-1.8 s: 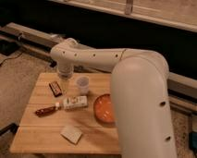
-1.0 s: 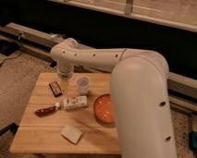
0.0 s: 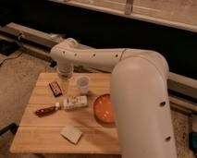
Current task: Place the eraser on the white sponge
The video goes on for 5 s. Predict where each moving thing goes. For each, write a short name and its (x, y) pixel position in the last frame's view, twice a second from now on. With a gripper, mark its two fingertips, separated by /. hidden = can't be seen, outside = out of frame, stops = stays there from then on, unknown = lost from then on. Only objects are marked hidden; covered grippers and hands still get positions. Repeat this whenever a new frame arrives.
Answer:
robot's right gripper: (64, 95)/(65, 77) (64, 95)/(65, 77) (59, 93)/(60, 75) (50, 89)/(51, 73) (54, 89)/(56, 74) (52, 91)/(56, 77) (51, 93)/(56, 80) (51, 95)/(57, 82) (52, 97)/(58, 84) (53, 97)/(58, 85) (54, 94)/(57, 88)

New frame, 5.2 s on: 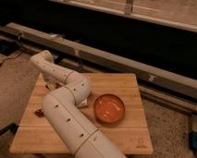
black eraser with orange label: (55, 88) (53, 88) (50, 86) (48, 92) (53, 101) (54, 104) (53, 106) (58, 116) (63, 125) (65, 129) (67, 130)
robot's right gripper: (55, 93)/(56, 90) (53, 91)/(54, 89) (50, 89)/(51, 87) (48, 95)/(49, 92) (55, 106)/(55, 102) (57, 108)/(57, 105) (56, 109)/(56, 105) (59, 120)/(59, 117) (65, 129)/(66, 125) (66, 136)/(66, 133) (69, 138)/(69, 135)

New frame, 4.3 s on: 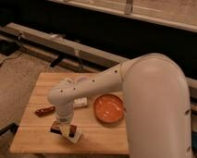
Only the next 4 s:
black eraser with orange label: (64, 129) (66, 130) (68, 130) (70, 130) (71, 129) (72, 129) (72, 128) (73, 128) (74, 129)
robot's right gripper: (65, 133)/(66, 130) (67, 139)/(67, 135) (70, 137)/(70, 133) (72, 134)/(72, 131) (73, 133)/(74, 130) (73, 133)/(73, 129) (72, 137)/(74, 125) (72, 140)/(76, 120) (72, 140)/(76, 120)

